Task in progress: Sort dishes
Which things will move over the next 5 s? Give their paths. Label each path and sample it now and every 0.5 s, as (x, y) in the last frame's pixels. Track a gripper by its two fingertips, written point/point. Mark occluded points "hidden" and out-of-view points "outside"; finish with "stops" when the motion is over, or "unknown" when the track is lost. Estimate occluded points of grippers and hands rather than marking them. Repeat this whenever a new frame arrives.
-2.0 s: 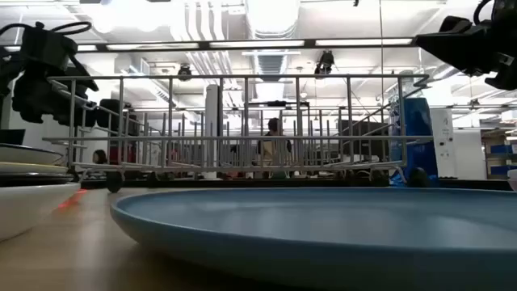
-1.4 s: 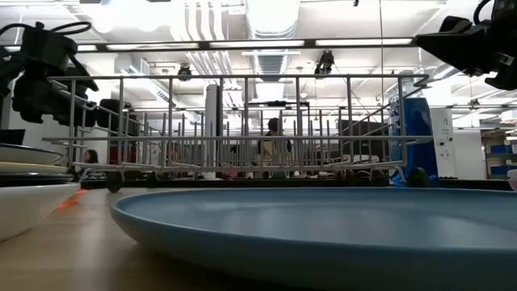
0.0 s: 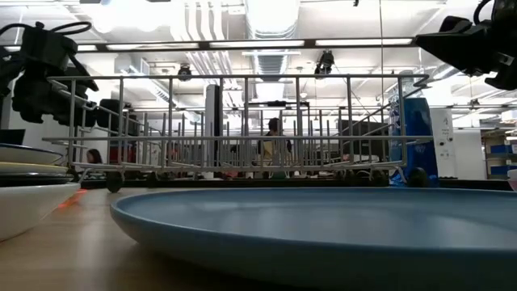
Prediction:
gray wire dish rack: (239, 131) (239, 131) (239, 131) (243, 131) (248, 130) stops
robot's left gripper: (93, 119)/(93, 119) (93, 119)/(93, 119) (96, 119)/(96, 119) (116, 109)/(116, 109) (146, 50)/(146, 50) outside outside outside outside outside outside
robot's right gripper: (415, 42)/(415, 42) (415, 42)/(415, 42) (415, 42)/(415, 42) (415, 42)/(415, 42) (415, 42)/(415, 42) (418, 1)/(418, 1) outside outside outside (499, 28)/(499, 28) (515, 90)/(515, 91)

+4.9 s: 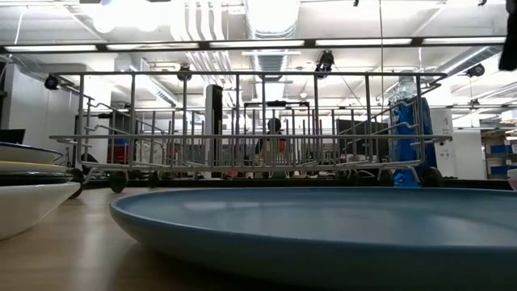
blue plate: (331, 234) (333, 234) (336, 234) (347, 234) (343, 236) (323, 238) (331, 215) (327, 149) (305, 94) (298, 67) (301, 48)
robot's left gripper: outside (257, 122)/(257, 122) (251, 197)/(251, 197) (262, 248)/(262, 248) (281, 252)/(281, 252) (317, 203)/(317, 203) (364, 51)/(364, 51) outside outside outside outside
robot's right gripper: (514, 75)/(514, 76) (485, 129)/(489, 134) (452, 163)/(461, 164) (469, 209)/(478, 203) (461, 220)/(465, 219) (443, 200)/(443, 200) (411, 142)/(411, 142) (371, 51)/(371, 51) outside outside outside

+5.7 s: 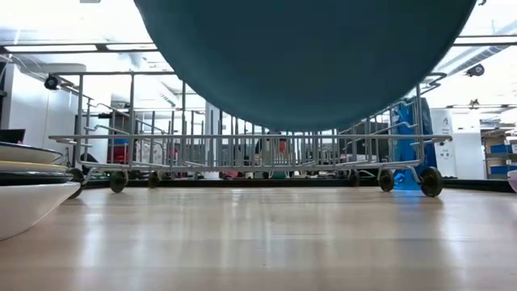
blue plate: (305, 20) (297, 14) (289, 9) (283, 4) hidden hidden hidden hidden (267, 28) (247, 51) (241, 54)
robot's right gripper: outside outside outside outside outside outside outside outside (282, 33)/(282, 34) (263, 49)/(264, 50) (260, 59)/(260, 59)

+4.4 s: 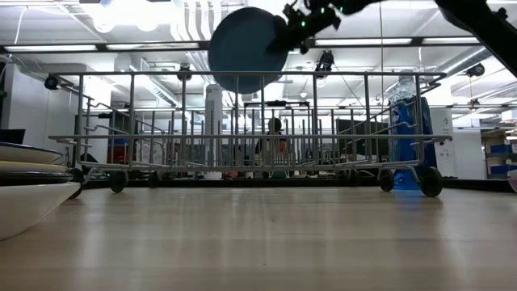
blue plate: (248, 51) (241, 53) (242, 55) (233, 70) (226, 83) (219, 91) (220, 93) (217, 112) (217, 117) (217, 123) (218, 126)
robot's right gripper: (266, 49)/(266, 49) (261, 56)/(261, 56) (259, 55)/(260, 55) (248, 70)/(249, 70) (245, 84)/(245, 85) (241, 89)/(241, 89) (241, 91)/(241, 91) (236, 107)/(236, 108) (236, 112)/(237, 112) (235, 111)/(238, 113) (236, 111)/(241, 115)

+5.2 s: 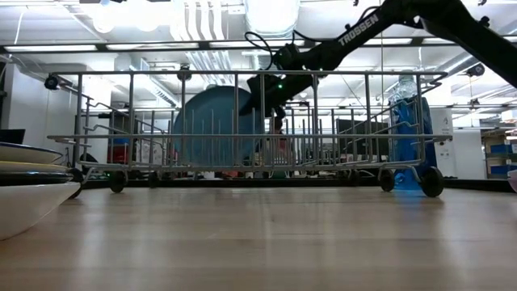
white floral-patterned plate: (16, 154) (16, 154) (16, 154) (16, 154) (16, 154) (16, 154) (16, 154) (17, 154) (21, 152) (27, 149) (31, 147)
robot's left gripper: outside (124, 1)/outside (124, 1)/outside (128, 7)/(131, 2) (98, 30)/(89, 20) outside outside outside outside outside outside
robot's right gripper: (239, 113)/(245, 117) (242, 107)/(249, 112) (254, 110)/(263, 113) (268, 92)/(275, 95) (283, 50)/(283, 59) outside/(322, 10) outside outside (129, 79)/(129, 80) (121, 110)/(135, 122) (63, 74)/(117, 126)

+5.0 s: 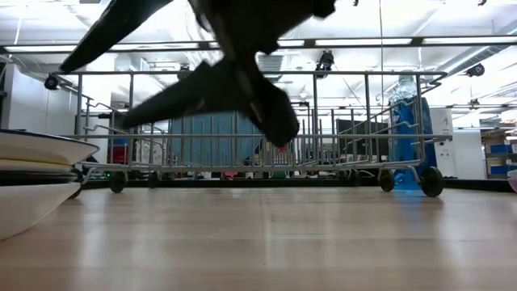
white floral-patterned plate: (31, 147) (33, 146) (34, 142) (33, 127) (31, 106) (25, 57) (23, 37) (23, 37) (24, 34) (26, 31) (27, 28)
robot's right gripper: (63, 74)/(117, 126) (16, 91)/(87, 156) (35, 114)/(80, 154) (77, 132)/(79, 134) (81, 102)/(82, 102) (64, 38)/(64, 39) outside outside outside outside outside

